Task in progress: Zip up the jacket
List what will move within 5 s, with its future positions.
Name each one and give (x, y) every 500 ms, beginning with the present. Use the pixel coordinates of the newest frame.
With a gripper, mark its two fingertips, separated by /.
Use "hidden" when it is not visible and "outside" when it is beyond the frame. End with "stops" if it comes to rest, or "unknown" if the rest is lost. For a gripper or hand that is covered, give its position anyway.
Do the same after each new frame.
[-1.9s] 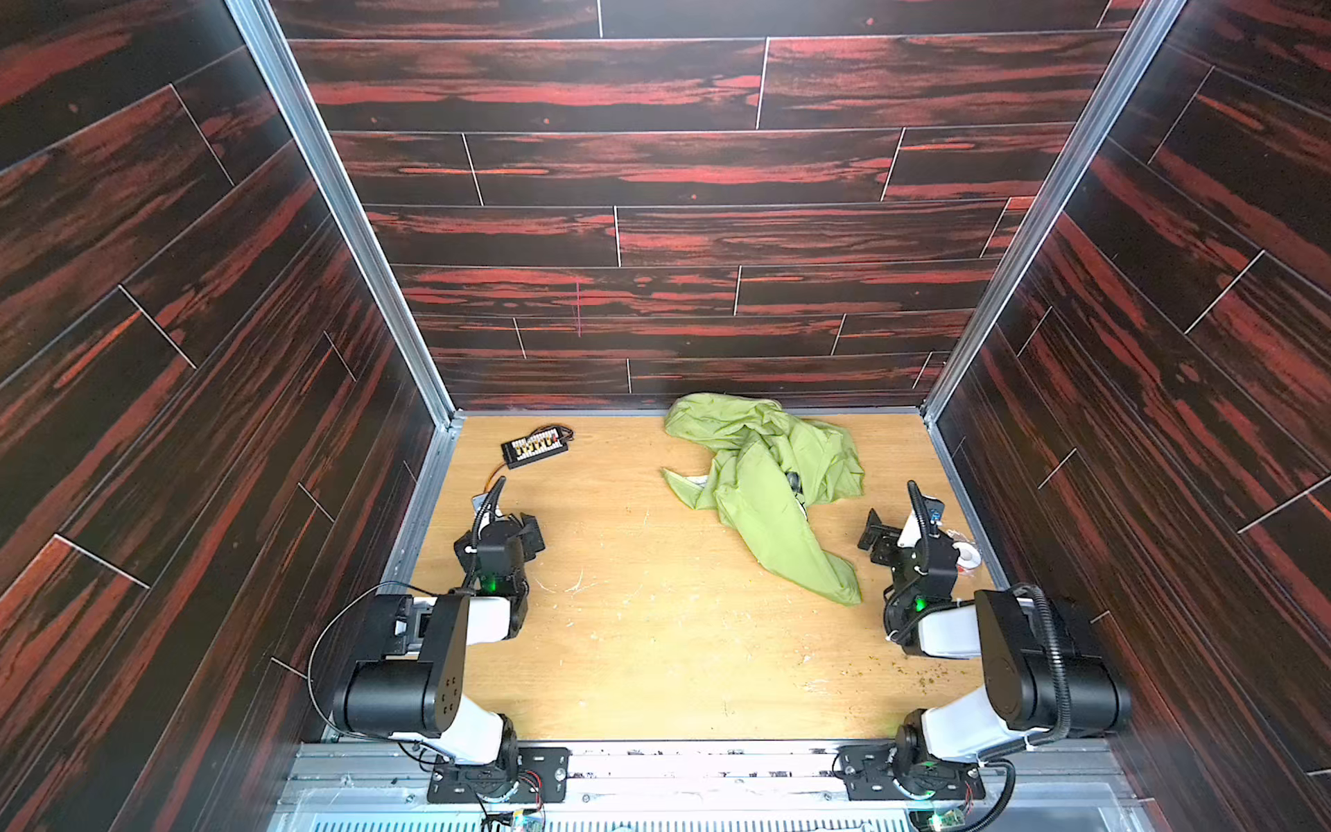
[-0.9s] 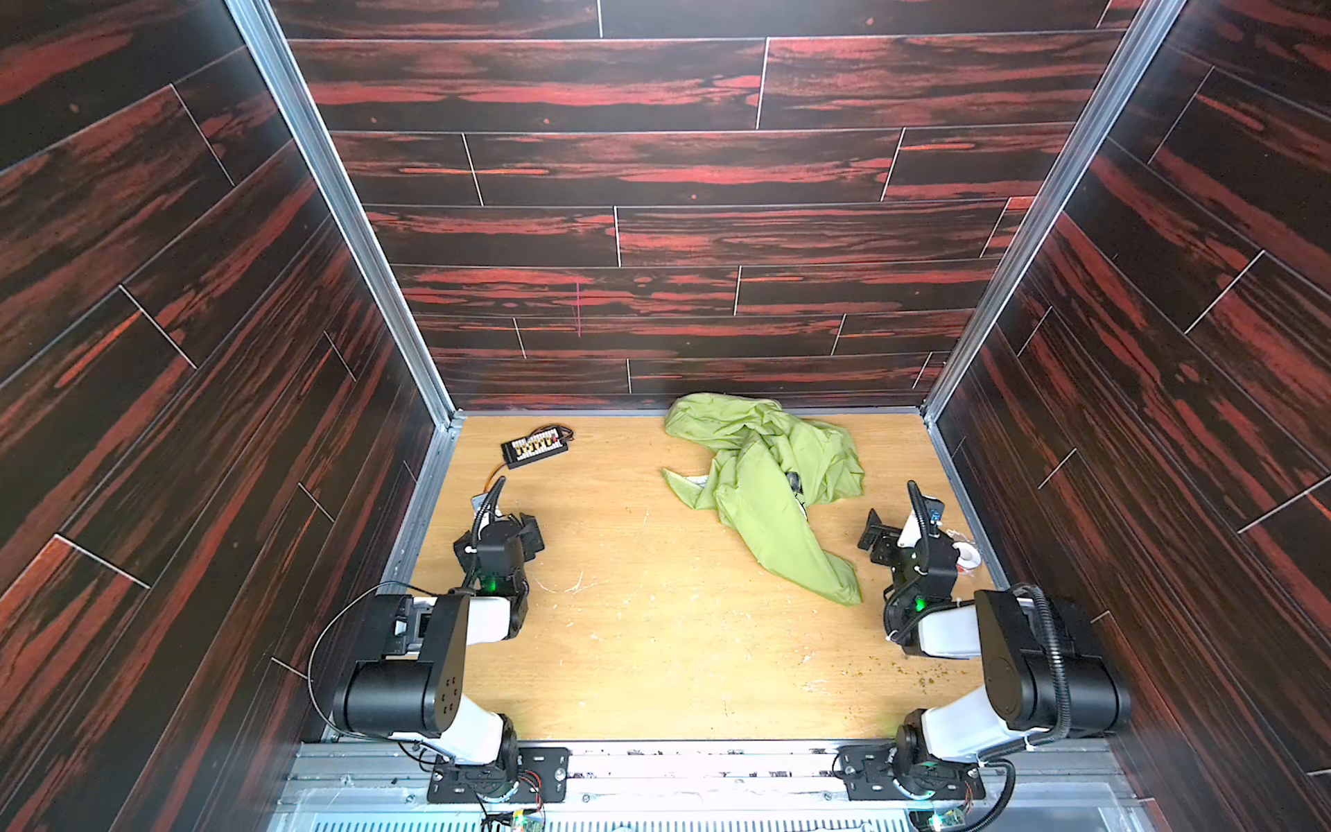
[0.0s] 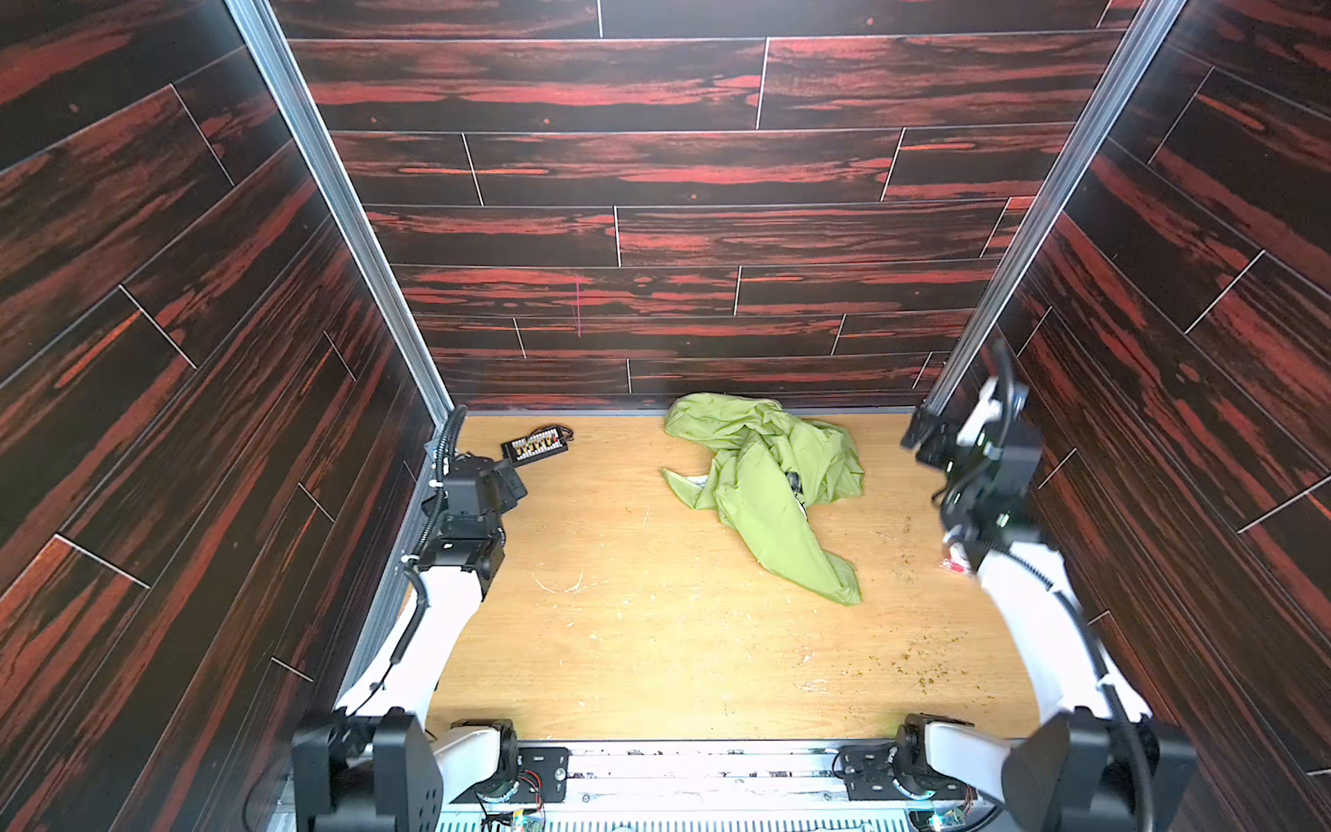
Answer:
green jacket: (772, 480) (772, 480) (771, 481) (766, 491) (774, 534) (780, 564) (784, 564) (783, 551) (764, 487) (762, 423) (751, 433)
robot's left gripper: (448, 494)/(499, 467) (531, 497)/(558, 469) (609, 528)/(636, 500) (609, 501)/(636, 473) (640, 481)/(666, 456) (626, 531)/(663, 517) (666, 525)/(704, 542) (692, 515)/(699, 519) (667, 406)/(668, 406) (665, 331)/(666, 331) (689, 305)/(689, 304)
robot's right gripper: (917, 410)/(972, 430) (843, 446)/(868, 466) (755, 460)/(785, 475) (743, 489)/(744, 489) (788, 562)/(790, 563) (783, 547)/(816, 558) (790, 573)/(828, 585) (801, 584)/(810, 587) (846, 462)/(847, 462) (887, 345)/(888, 346) (941, 283)/(941, 283)

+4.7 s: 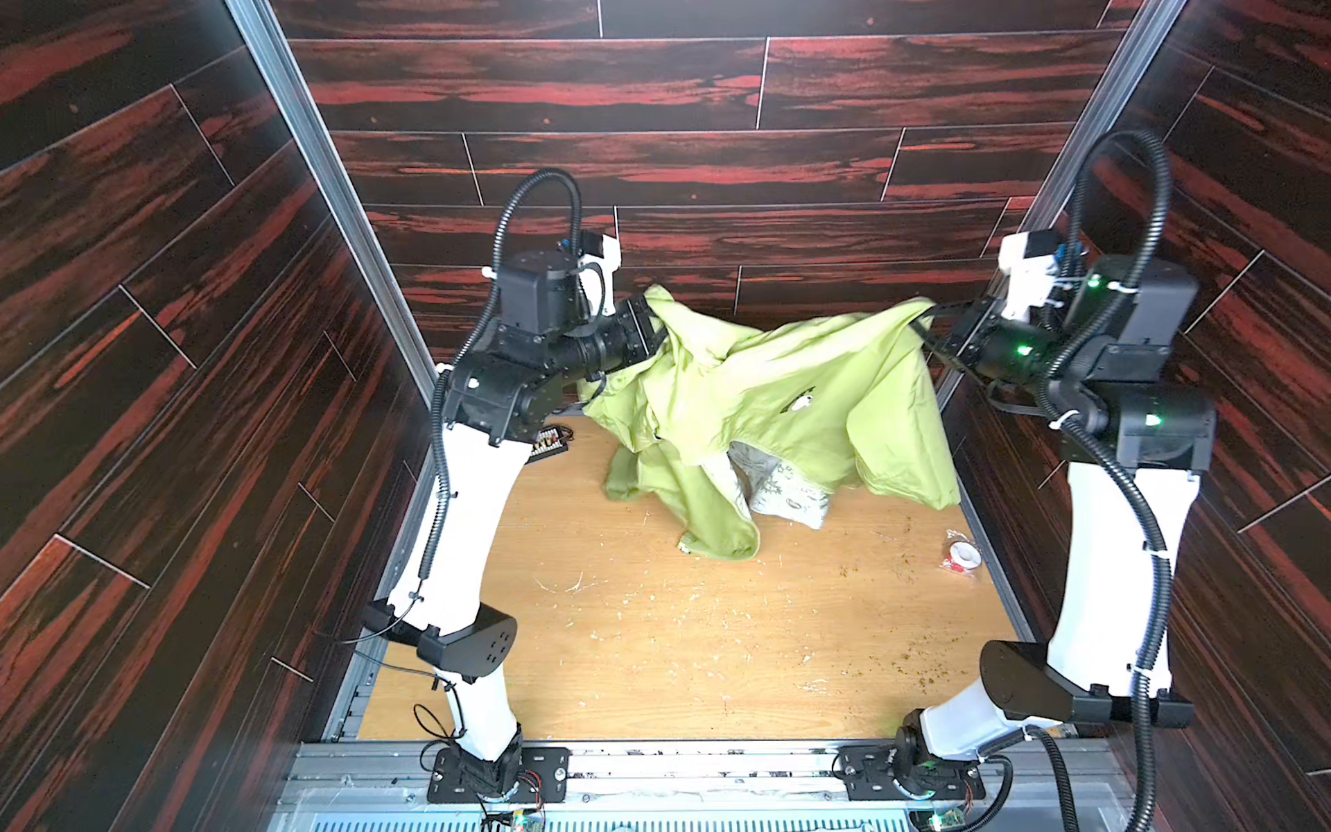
green jacket: (774, 412) (730, 451) (687, 490) (668, 513) (668, 518) (670, 518) (674, 518) (707, 505) (702, 511) stops
robot's left gripper: (675, 321)/(676, 321) (700, 339)/(700, 338) (597, 405)/(597, 405) (580, 429)/(580, 428) (588, 434)/(589, 433) (592, 435)/(593, 434) (595, 430)/(595, 430) (599, 381)/(600, 381) (628, 371)/(634, 364) (618, 409)/(639, 389) (650, 470)/(671, 449)
robot's right gripper: (911, 314)/(912, 315) (921, 284)/(921, 285) (792, 398)/(798, 404) (803, 425)/(828, 442) (816, 462)/(833, 488) (806, 468)/(818, 496) (827, 468)/(827, 469) (888, 459)/(889, 460) (856, 560)/(865, 570) (830, 535)/(858, 558) (816, 551)/(844, 570)

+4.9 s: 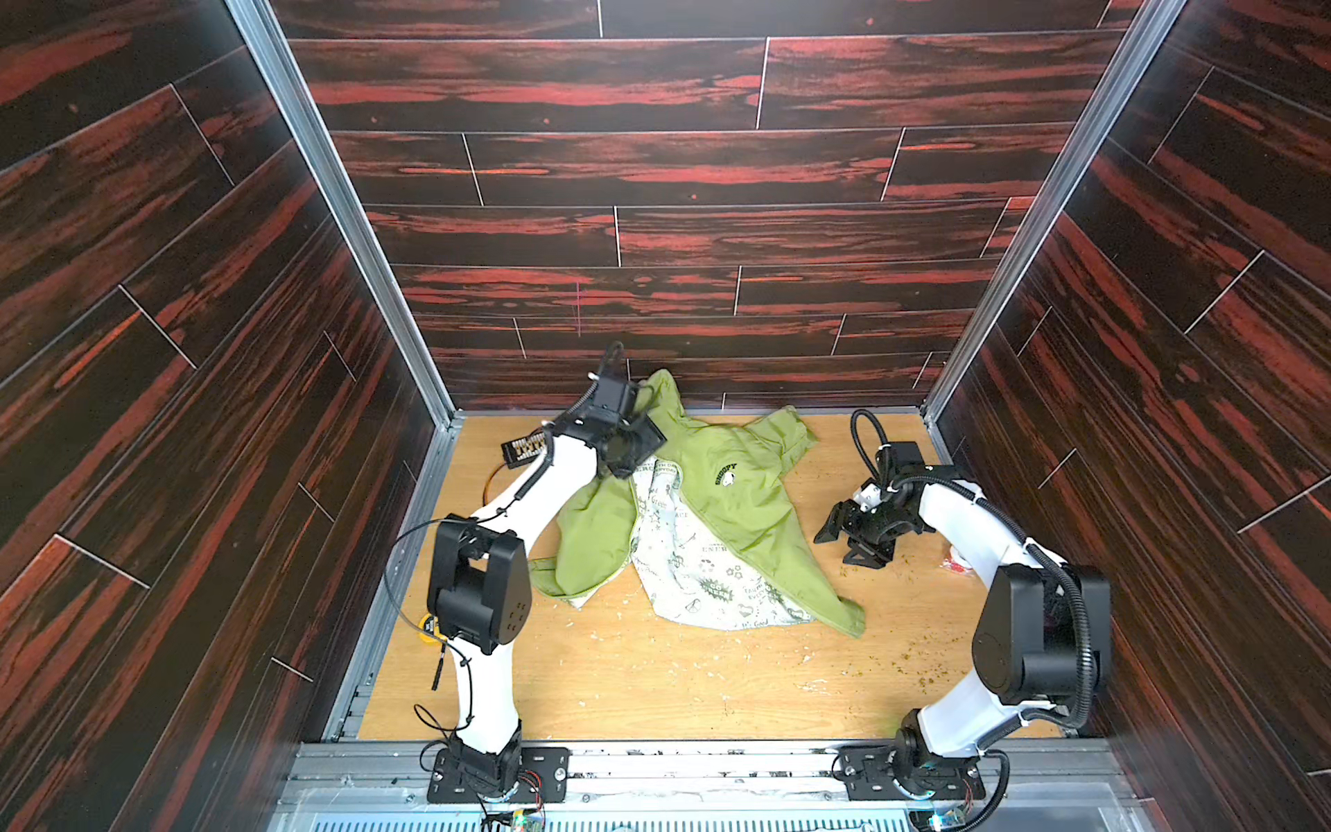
robot's left gripper: (639, 459)/(661, 438) (661, 469)/(679, 451) (679, 415)/(679, 415) (679, 379)/(680, 378) (647, 398)/(660, 377) (580, 419)/(605, 395) (533, 594)/(550, 564) (527, 598)/(539, 564) (538, 592)/(545, 569) (537, 561)/(537, 561) (548, 569)/(548, 569)
robot's right gripper: (816, 541)/(843, 560) (817, 578)/(846, 596) (822, 589)/(826, 592) (786, 578)/(787, 579) (758, 567)/(779, 581) (725, 488)/(743, 500) (653, 475)/(670, 485) (637, 462)/(654, 474) (628, 472)/(640, 483) (630, 479)/(631, 480) (650, 451)/(650, 452)

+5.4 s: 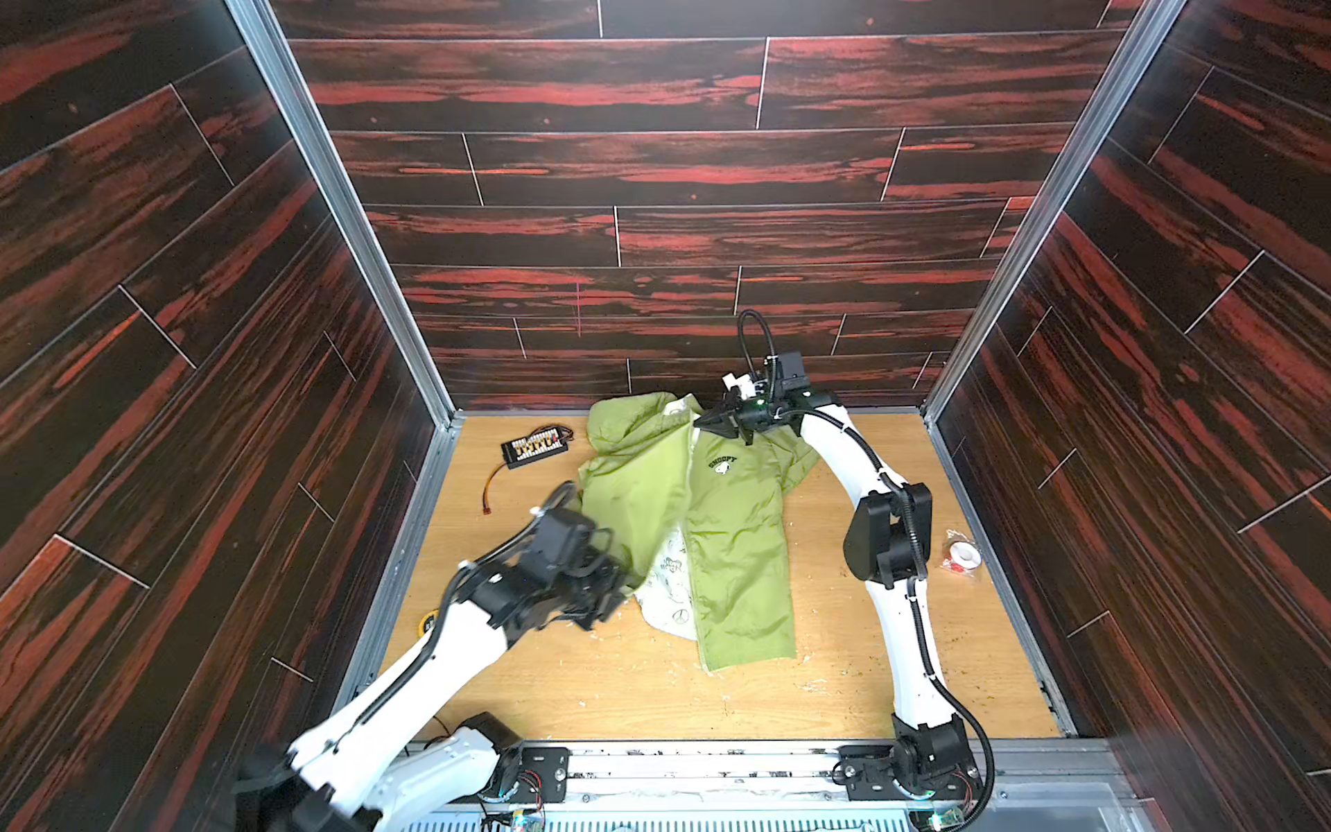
robot's left gripper: (625, 597)/(633, 580) (657, 547)/(680, 520) (611, 533)/(642, 517) (622, 531)/(628, 528) (625, 535)/(630, 532) (624, 536)/(626, 533) (621, 527)/(623, 526) (622, 524)/(624, 522) (624, 524)/(626, 523) (625, 524)/(627, 522) (647, 520)/(648, 518)
robot's right gripper: (695, 423)/(696, 423) (708, 450)/(723, 466) (726, 504)/(744, 520) (672, 568)/(691, 580) (645, 579)/(661, 589) (649, 593)/(655, 595) (691, 594)/(691, 594) (672, 575)/(688, 585) (649, 573)/(663, 582) (661, 573)/(662, 574) (695, 526)/(696, 527)

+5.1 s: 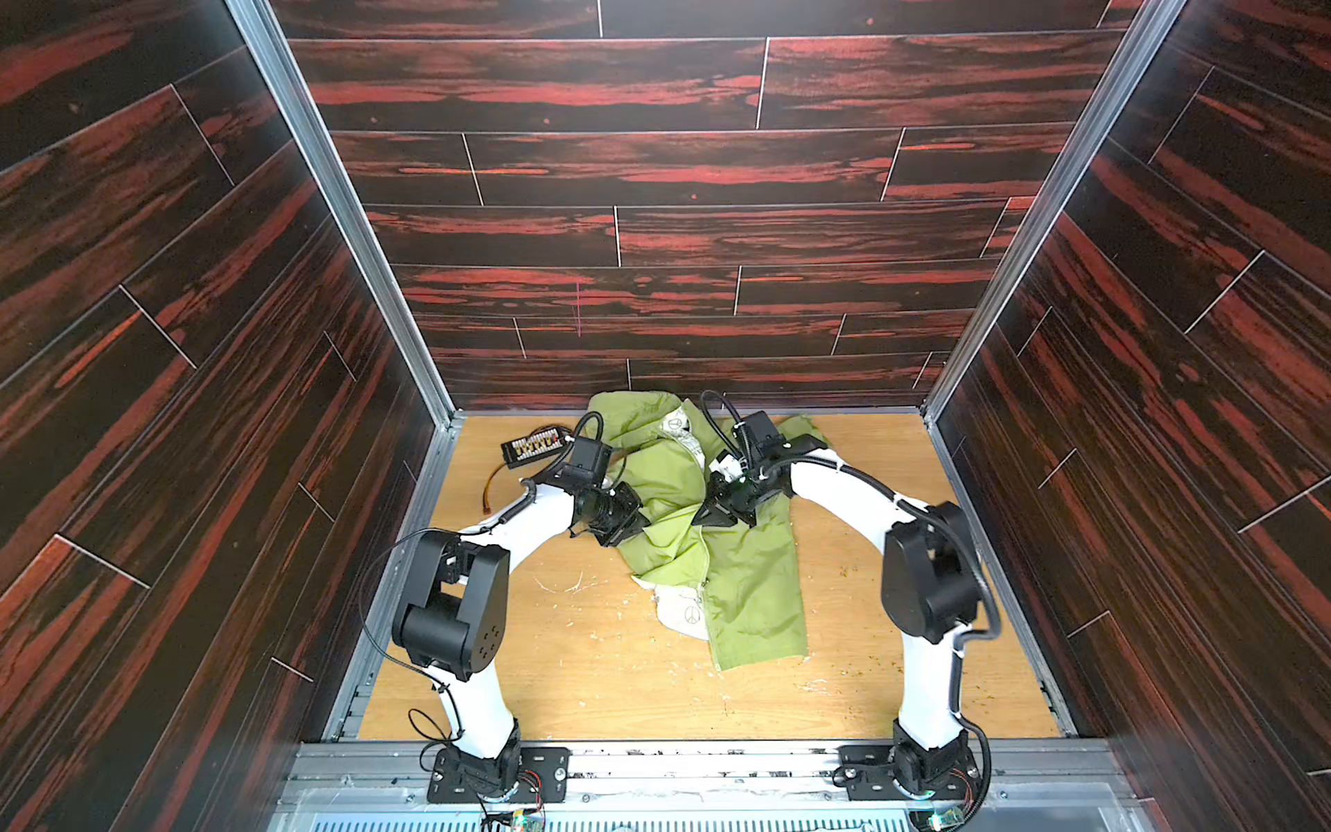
robot's left gripper: (646, 525)/(648, 524) (611, 535)/(635, 515) (601, 553)/(631, 535) (655, 594)/(682, 581) (654, 589)/(681, 574) (653, 581)/(679, 564) (659, 582)/(677, 565) (665, 583)/(680, 559) (661, 577)/(675, 552) (670, 568)/(681, 545) (678, 555)/(684, 541)
robot's right gripper: (695, 522)/(696, 522) (698, 490)/(714, 499) (725, 514)/(749, 529) (729, 560)/(748, 573) (703, 578)/(715, 587) (697, 586)/(705, 591) (692, 573)/(693, 573) (684, 546)/(685, 547) (682, 542)/(683, 543) stops

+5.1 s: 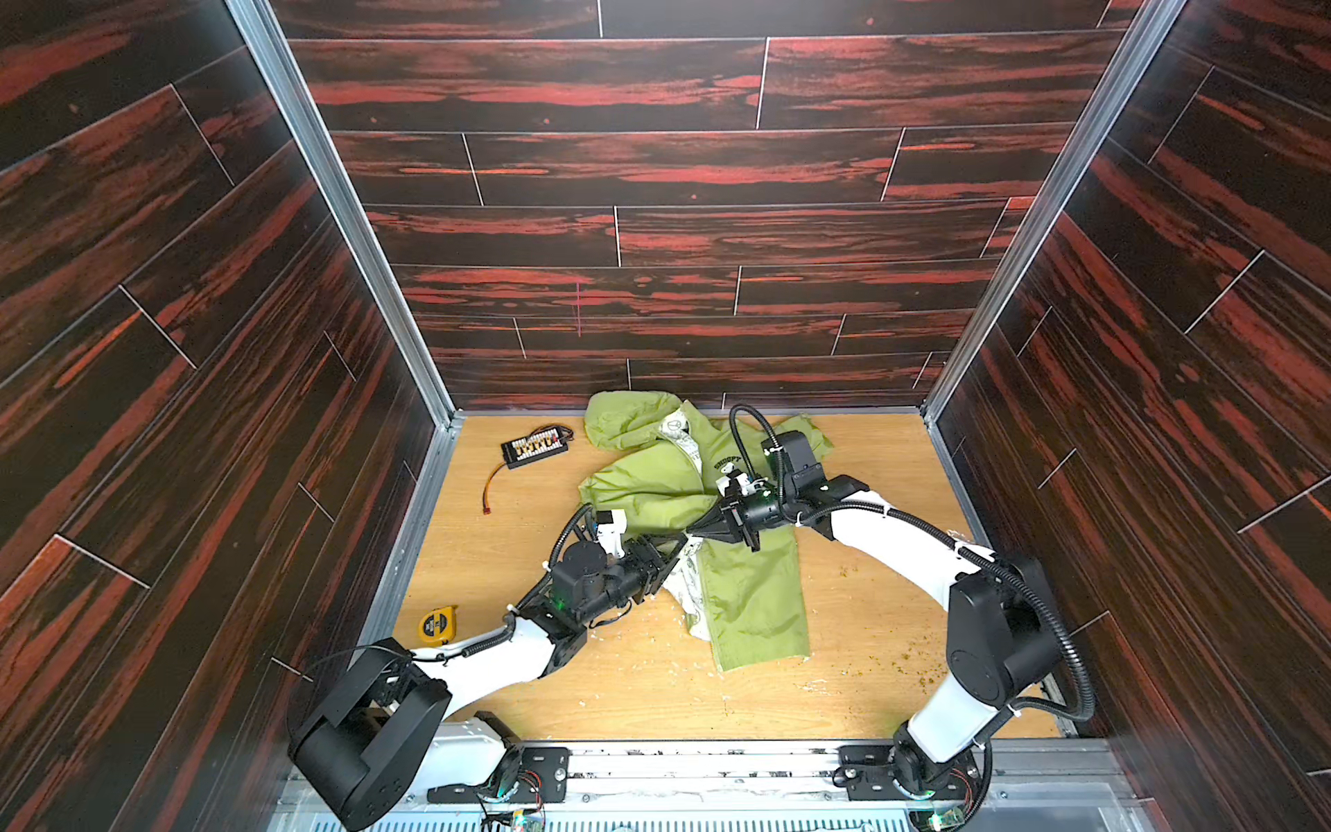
robot's left gripper: (680, 554)/(686, 540) (687, 548)/(693, 533) (703, 536)/(708, 525) (711, 534)/(714, 527) (724, 525)/(725, 520) (726, 524)/(728, 521) (737, 522)/(738, 519) (737, 521)/(737, 520) (732, 525)/(732, 524) stops
robot's right gripper: (689, 530)/(689, 531) (700, 528)/(701, 529) (709, 522)/(709, 523) (718, 513)/(719, 514) (725, 507)/(725, 508) (729, 505)/(729, 507) (730, 502)/(730, 503) (739, 497)/(745, 510) (774, 491)/(801, 516) (765, 504)/(788, 534) (743, 517)/(753, 533)

